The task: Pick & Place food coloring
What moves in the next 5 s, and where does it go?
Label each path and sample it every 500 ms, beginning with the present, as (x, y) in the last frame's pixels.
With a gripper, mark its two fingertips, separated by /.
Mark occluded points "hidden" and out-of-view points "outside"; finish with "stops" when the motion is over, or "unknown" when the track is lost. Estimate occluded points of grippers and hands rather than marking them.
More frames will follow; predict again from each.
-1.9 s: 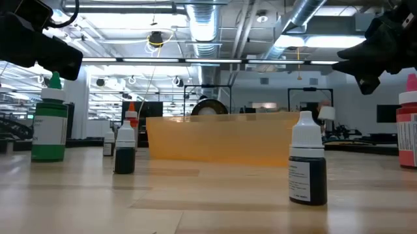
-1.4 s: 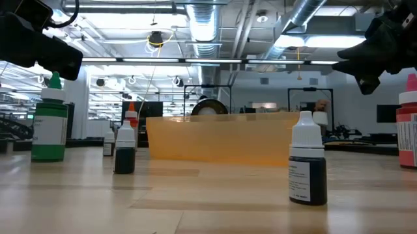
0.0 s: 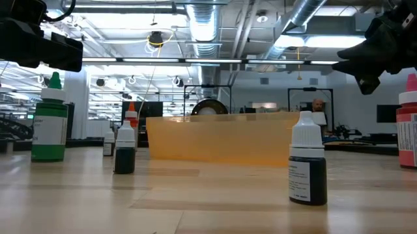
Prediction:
robot's left gripper: (80, 57)/(67, 54) (85, 46)/(74, 39) (100, 45)/(94, 37) (98, 62)/(93, 55) (98, 65)/(92, 58) stops
robot's right gripper: (337, 59)/(332, 68) (337, 58)/(332, 68) (335, 51)/(331, 62) (326, 28)/(323, 38) (283, 28)/(285, 32) (247, 61)/(249, 63) (249, 101)/(248, 103) (240, 117)/(240, 117) (248, 119)/(249, 118) (253, 119)/(253, 119) (251, 124)/(252, 123)

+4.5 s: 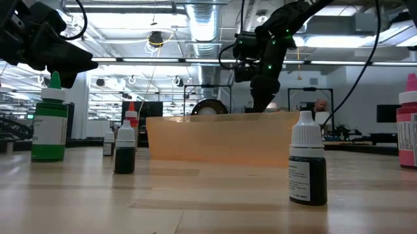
black food coloring bottle: hidden hidden hidden hidden hidden hidden hidden hidden hidden (254, 85) (242, 60)
robot's left gripper: (97, 68)/(92, 61) (97, 68)/(92, 61) (96, 67)/(91, 60) (97, 68)/(92, 61) (97, 68)/(92, 61) (97, 68)/(92, 61) (97, 68)/(92, 61) (97, 68)/(92, 61) (99, 62)/(94, 54) (102, 28)/(97, 15) (111, 19)/(107, 6)
robot's right gripper: (253, 119)/(253, 119) (251, 124)/(252, 123) (255, 143)/(255, 140) (254, 143)/(254, 141) (250, 145)/(251, 142) (248, 149)/(250, 147) (248, 149)/(250, 148) (254, 151)/(256, 150) (273, 138)/(273, 136) (270, 96)/(269, 94) (259, 68)/(256, 64)

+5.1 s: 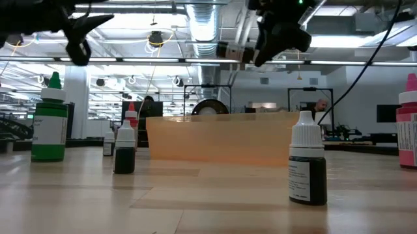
black food coloring bottle: (238, 53) (230, 36) (232, 35) (231, 29) (224, 22) (221, 19) (221, 25) (221, 27) (221, 27) (222, 28) (219, 39)
robot's left gripper: (117, 13)/outside outside outside (202, 21)/(204, 6) (207, 25)/(209, 6) (208, 28)/(210, 11) (207, 32)/(210, 14) (208, 33)/(212, 16) (207, 38)/(211, 21) (215, 39)/(218, 20) (213, 41)/(216, 22)
robot's right gripper: (256, 63)/(253, 59) (247, 50)/(243, 43) (250, 47)/(244, 39) (251, 44)/(244, 35) (241, 35)/(235, 25) (239, 32)/(232, 22) (239, 33)/(232, 23) (237, 30)/(232, 21) (237, 30)/(231, 20) (238, 34)/(232, 25) (233, 54)/(225, 45)

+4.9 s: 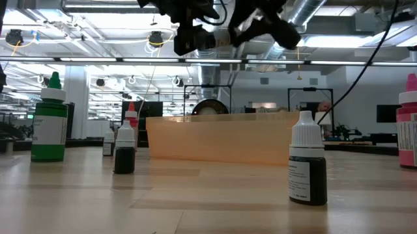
black food coloring bottle: (219, 37) (218, 45) (218, 53) (218, 57) (217, 58) stops
robot's left gripper: (215, 39)/(218, 20) (205, 56)/(208, 39) (206, 57)/(209, 40) (206, 62)/(211, 46) (207, 60)/(211, 43) (205, 65)/(208, 42) (199, 69)/(203, 47) (198, 67)/(201, 42) (202, 73)/(206, 49) (206, 71)/(209, 44) (207, 71)/(210, 47)
robot's right gripper: (234, 48)/(227, 38) (232, 56)/(225, 47) (234, 57)/(227, 48) stops

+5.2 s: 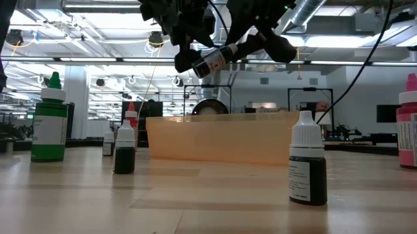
robot's left gripper: (209, 70)/(212, 47) (211, 71)/(213, 48) (215, 72)/(216, 48) (219, 73)/(220, 48) (214, 76)/(218, 56) (215, 74)/(215, 53) (214, 73)/(212, 50) (216, 68)/(215, 56) (217, 69)/(216, 59) (213, 76)/(213, 67) (230, 66)/(230, 57)
robot's right gripper: (232, 59)/(226, 50) (232, 59)/(226, 50) (234, 59)/(227, 51) (237, 60)/(230, 51) (236, 59)/(229, 51) (232, 58)/(226, 49) (230, 57)/(223, 48) (231, 57)/(224, 49) (233, 59)/(226, 50) (245, 54)/(238, 41) (282, 51)/(281, 43)

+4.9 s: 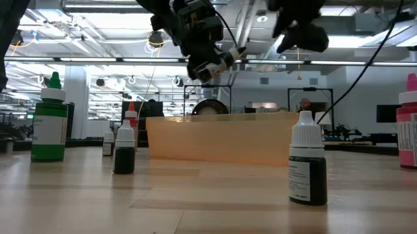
black food coloring bottle: (219, 64) (226, 56) (233, 48) (235, 45) (235, 46) (235, 47) (235, 47) (237, 51) (242, 57) (270, 70) (261, 109)
robot's left gripper: (221, 72)/(221, 63) (242, 63)/(240, 53) (243, 52)/(239, 41) (243, 50)/(240, 39) (243, 50)/(240, 39) (243, 50)/(240, 39) (243, 50)/(240, 39) (239, 54)/(233, 33) (230, 55)/(223, 32) (213, 78)/(210, 58) (210, 71)/(206, 51)
robot's right gripper: (279, 51)/(275, 39) (282, 39)/(284, 43) (256, 29)/(260, 34) (242, 25)/(246, 32) (243, 28)/(245, 31) (244, 29)/(245, 30) (244, 29)/(245, 30) (245, 30)/(245, 31) (248, 32)/(249, 33) (259, 44)/(259, 44) (247, 86)/(247, 86)

